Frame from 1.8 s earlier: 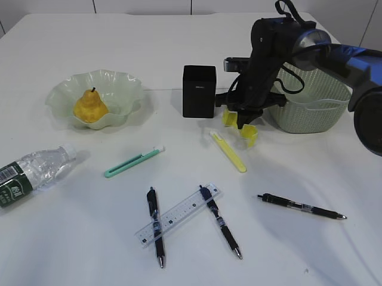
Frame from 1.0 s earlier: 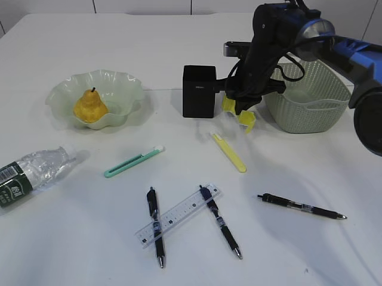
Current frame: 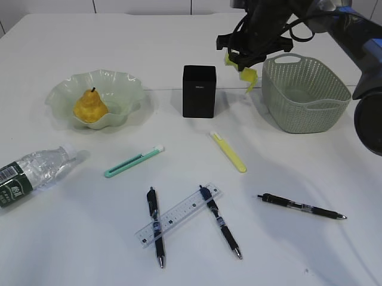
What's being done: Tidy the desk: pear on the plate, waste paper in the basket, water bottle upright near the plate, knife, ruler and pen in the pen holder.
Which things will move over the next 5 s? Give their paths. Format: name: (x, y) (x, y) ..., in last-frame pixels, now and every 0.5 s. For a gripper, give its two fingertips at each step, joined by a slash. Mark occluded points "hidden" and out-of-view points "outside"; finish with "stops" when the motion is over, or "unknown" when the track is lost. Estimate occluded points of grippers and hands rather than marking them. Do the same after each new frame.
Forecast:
crumpled yellow paper: (242, 69) (256, 65) (291, 55) (300, 56) (306, 61) (301, 72) (300, 92) (300, 96) stops
robot's right gripper: (241, 67)/(241, 67) (257, 63)/(257, 63) (292, 52)/(292, 52) (302, 52)/(302, 52) (307, 57)/(307, 57) (306, 64)/(309, 64) (297, 70)/(314, 71) (303, 49)/(320, 50) (312, 12)/(330, 12) (331, 25)/(351, 23) (370, 28)/outside

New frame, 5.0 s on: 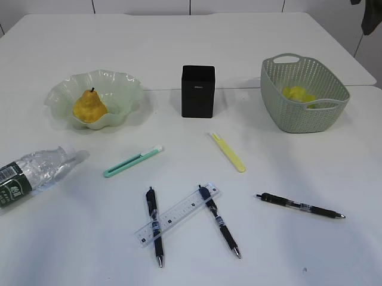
robot's left gripper: outside outside outside outside outside outside outside outside outside outside/(3, 120) outside/(20, 134)
robot's right gripper: (368, 29)/outside outside outside outside outside outside outside outside (380, 188)/outside (378, 187)/outside (376, 187)/outside

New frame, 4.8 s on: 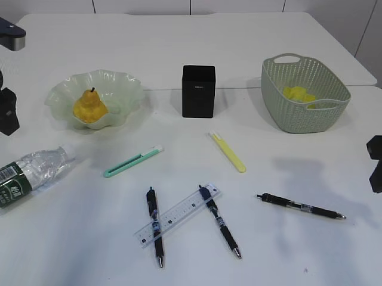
clear water bottle with green label: (29, 175) (29, 175) (29, 175) (29, 175) (29, 175) (29, 175) (29, 175) (29, 175) (29, 177) (31, 169) (34, 151)
robot's left gripper: outside/(9, 127) (8, 128)/(31, 145) (29, 141)/(49, 157) (32, 146)/(51, 163) (35, 156)/(53, 173) (36, 160)/(54, 177) (36, 162)/(50, 175) (38, 163)/(50, 175) (37, 164)/(50, 175) (39, 154)/(53, 163) (38, 130)/(55, 138)

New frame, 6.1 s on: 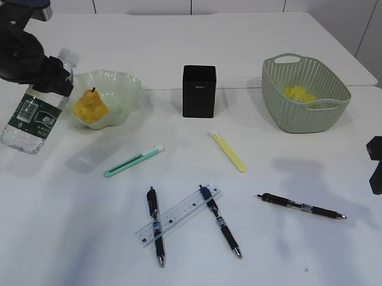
clear water bottle with green label: (41, 104) (35, 103) (27, 102) (18, 89) (27, 99) (47, 119) (61, 133) (71, 132) (75, 123) (72, 123) (67, 123)
robot's left gripper: (49, 82)/(68, 87) (38, 78)/(58, 84) (21, 76)/(44, 83) (13, 65)/(36, 71) (11, 79)/(33, 78) (47, 99)/(66, 100) (55, 116)/(74, 118) (69, 114)/(87, 118) (78, 108)/(95, 112) (71, 105)/(88, 109) (67, 104)/(84, 108)

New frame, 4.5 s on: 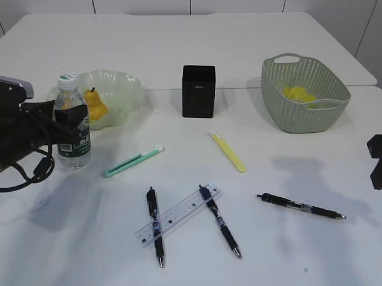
clear water bottle with green label: (72, 123) (66, 123) (58, 122) (53, 122) (50, 123) (49, 123) (49, 123) (48, 124) (46, 127) stops
robot's left gripper: (70, 105)/(87, 109) (67, 104)/(83, 108) (55, 103)/(73, 106) (48, 102)/(67, 105) (44, 104)/(65, 106) (42, 106)/(65, 108) (41, 105)/(65, 108) (41, 105)/(65, 108) (40, 106)/(67, 109) (35, 111)/(63, 114) (30, 110)/(61, 113)
robot's right gripper: (377, 184)/outside (377, 184)/outside (377, 184)/outside (377, 183)/outside (377, 183)/outside (380, 177)/outside (381, 176)/outside stops

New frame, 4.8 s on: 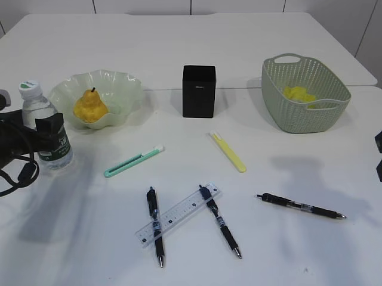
robot's left gripper: (34, 114)/(63, 118) (24, 100)/(56, 104) (9, 84)/(43, 89) outside/(18, 61) outside outside outside outside outside outside outside
robot's right gripper: outside outside outside outside (377, 175)/outside (362, 126)/outside (340, 100)/(362, 103) (334, 85)/(354, 86) (356, 107)/(375, 97) (318, 81)/(338, 75) (274, 83)/(292, 79)

